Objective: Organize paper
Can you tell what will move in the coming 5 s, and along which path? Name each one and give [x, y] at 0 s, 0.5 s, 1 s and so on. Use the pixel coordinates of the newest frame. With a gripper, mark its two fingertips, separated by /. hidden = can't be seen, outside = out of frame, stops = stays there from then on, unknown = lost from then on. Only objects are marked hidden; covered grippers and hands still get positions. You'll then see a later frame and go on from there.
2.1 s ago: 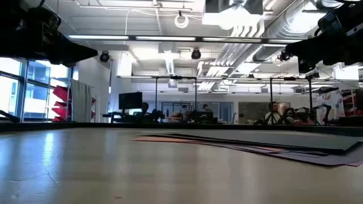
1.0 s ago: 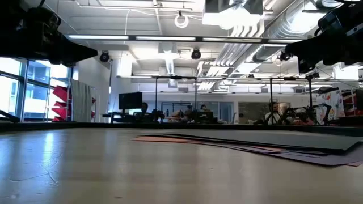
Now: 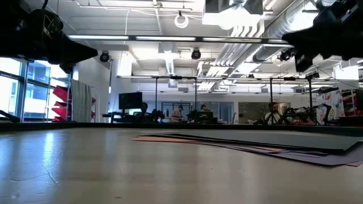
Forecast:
black paper sheet: [272, 139] [272, 139] [272, 139] [272, 139] [272, 139] [272, 139] [258, 138] [244, 136] [250, 137] [250, 138] [255, 136]
black paper sheet: [267, 142] [267, 142] [267, 142] [267, 142] [267, 142] [267, 142] [253, 140] [240, 138] [244, 140] stops
black paper sheet: [265, 143] [265, 143] [265, 143] [265, 143] [265, 143] [265, 143] [252, 141] [239, 139] [243, 141] stops
orange paper sheets: [227, 142] [227, 142] [227, 142] [227, 142] [227, 142] [227, 142] [219, 140] [210, 138] [209, 140] [209, 140] [212, 138]
purple paper sheets: [292, 150] [292, 150] [292, 150] [292, 150] [292, 150] [292, 150] [271, 146] [251, 142] stops
robot's left gripper: [98, 52]/[98, 52] [98, 52]/[98, 52] [98, 52]/[98, 52] [98, 52]/[98, 52] [99, 48]/[99, 48] [99, 47]/[99, 47] [97, 40]/[97, 40] [106, 48]/[106, 48] [129, 49]/[129, 49] [203, 95]/[203, 95] [219, 139]/[219, 139]
robot's right gripper: [281, 40]/[281, 40] [266, 60]/[266, 60] [265, 64]/[265, 64] [261, 60]/[261, 60] [262, 48]/[262, 48] [328, 75]/[306, 80] [346, 157]/[306, 141] [273, 155]/[268, 151] [254, 120]/[251, 120] [285, 149]/[261, 134] [264, 147]/[255, 138]

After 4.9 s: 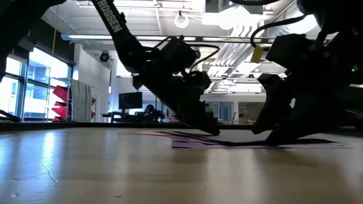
black paper sheet: [252, 137] [265, 130] [270, 126] [272, 125] [258, 121] [248, 117] [238, 93] [183, 83] [99, 83] [49, 92] [124, 133]
black paper sheet: [245, 139] [245, 138] [244, 138] [241, 139] [214, 137] stops
black paper sheet: [244, 140] [244, 140] [242, 140] [239, 140] [214, 139] stops
orange paper sheets: [212, 138] [214, 138] [213, 139] [211, 139] [199, 139] stops
purple paper sheets: [251, 143] [252, 143] [250, 144] [247, 146] [230, 145] stops
robot's left gripper: [216, 137]/[217, 137] [217, 144]/[217, 144] [217, 145]/[217, 145] [212, 138]/[212, 138] [190, 89]/[186, 89] [202, 121]/[198, 133] [202, 91]/[202, 91] outside outside [87, 22]/[87, 22] [88, 57]/[88, 57]
robot's right gripper: [266, 146]/[255, 137] [258, 143]/[256, 140] [246, 116]/[246, 116] [246, 116]/[246, 116] [238, 109]/[238, 109] [234, 104]/[234, 104] [233, 71]/[232, 71] outside outside/[262, 3] [262, 3]/[259, 7] [211, 58]/[210, 59]

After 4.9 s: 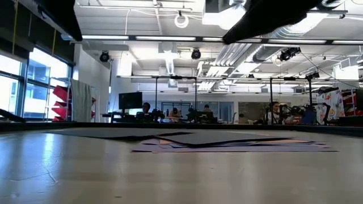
black paper sheet: [119, 133] [145, 132] [128, 132] [111, 133] [96, 133] [88, 133] [83, 132] [80, 132] stops
black paper sheet: [214, 137] [214, 137] [235, 137] [255, 136] [271, 136] stops
black paper sheet: [214, 139] [214, 139] [235, 138] [255, 138] [272, 137] [274, 136] stops
orange paper sheets: [199, 139] [199, 139] [211, 139] [224, 138] [234, 138] stops
purple paper sheets: [230, 145] [230, 145] [247, 144] [265, 143] [280, 143] [285, 142] stops
robot's left gripper: [83, 41]/[83, 41] [128, 108]/[128, 108] [120, 142]/[120, 142] [69, 135]/[69, 135] [66, 136]/[66, 136] [89, 118]/[89, 118] [88, 132]/[88, 132] [88, 133]/[88, 133] [83, 137]/[83, 137] [86, 129]/[86, 129] [100, 119]/[100, 119]
robot's right gripper: [226, 41]/[221, 44] [203, 122]/[205, 121] [227, 150]/[228, 148] [258, 157]/[257, 154] [287, 132]/[287, 128] [280, 131]/[281, 128] [275, 131]/[276, 127] [277, 131]/[277, 127] [278, 131]/[278, 127] [277, 125]/[277, 122] [346, 93]/[325, 92]

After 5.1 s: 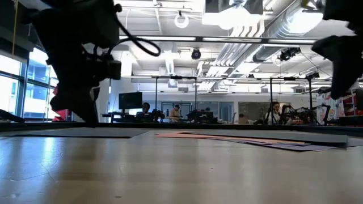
black paper sheet: [273, 135] [273, 135] [273, 135] [275, 136] [303, 119] [263, 94] [247, 90] [240, 87] [211, 96] [172, 114] [145, 130]
robot's left gripper: [97, 126]/[97, 126] [88, 135]/[88, 135] [116, 107]/[116, 107] [138, 93]/[138, 93] [162, 74]/[162, 74] [206, 56]/[205, 60] [213, 81]/[217, 96] [218, 88]/[218, 89] [200, 45]/[200, 45] [194, 37]/[194, 37] [156, 28]/[156, 28]
robot's right gripper: outside/[336, 99] outside/[335, 130] [339, 135]/[317, 127] [336, 149]/[332, 148] [308, 89]/[308, 89] [269, 26]/[269, 26] [269, 25]/[269, 25] [265, 22]/[265, 22] outside [287, 34]/[282, 34] [234, 87]/[230, 84]

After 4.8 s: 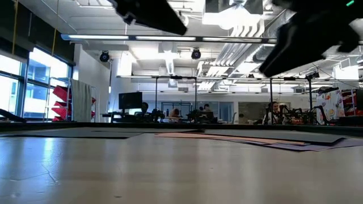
black paper sheet: [145, 130] [145, 130] [147, 130] [150, 130] [142, 109] [104, 114] [87, 115] [141, 121] [128, 121] [116, 121] [108, 124]
black paper sheet: [275, 136] [275, 136] [278, 136] [281, 136] [281, 136] [281, 136] [281, 136] [285, 135] stops
robot's left gripper: [185, 30]/[185, 30] [129, 26]/[129, 26] [125, 34]/[125, 34] [125, 34]/[125, 34] [122, 22]/[122, 22] outside outside outside stops
robot's right gripper: [262, 77]/[258, 73] [207, 96]/[204, 94] [198, 133]/[196, 130] [201, 126]/[201, 126] [162, 63]/[162, 63] [84, 87]/[84, 87] [109, 93]/[109, 93] [135, 101]/[135, 101] [108, 94]/[108, 94] [119, 99]/[119, 99] [88, 93]/[88, 93]

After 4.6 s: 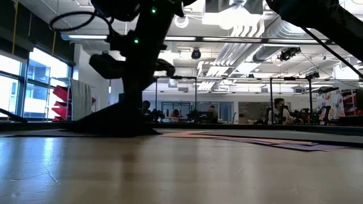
black paper sheet: [83, 133] [85, 133] [87, 133] [88, 133] stops
black paper sheet: [113, 121] [106, 124] [99, 127] [96, 130] [106, 131] [108, 131] [108, 131] [108, 131] [104, 131] [98, 131] [94, 131]
orange paper sheets: [238, 138] [238, 138] [238, 138] [238, 138] [238, 138] [238, 138] [238, 138] [239, 138] [237, 139] [233, 140] [231, 141]
purple paper sheets: [293, 143] [293, 143] [293, 143] [293, 143] [293, 143] [293, 143] [293, 143] [296, 143] [304, 144] [309, 144] [311, 144]
robot's left gripper: outside outside outside outside outside outside [59, 42]/[59, 42] [10, 131]/[10, 131] [14, 138]/[14, 138] [17, 137]/[17, 137] [14, 118]/[14, 118]
robot's right gripper: [128, 101]/[128, 101] [83, 92]/[83, 92] [84, 103]/[84, 103] [67, 96]/[67, 96] [68, 95]/[73, 97] [135, 108]/[142, 106] [183, 120]/[186, 118] [180, 133]/[180, 133] [171, 137]/[171, 136] [156, 141]/[157, 140] [158, 129]/[158, 129]

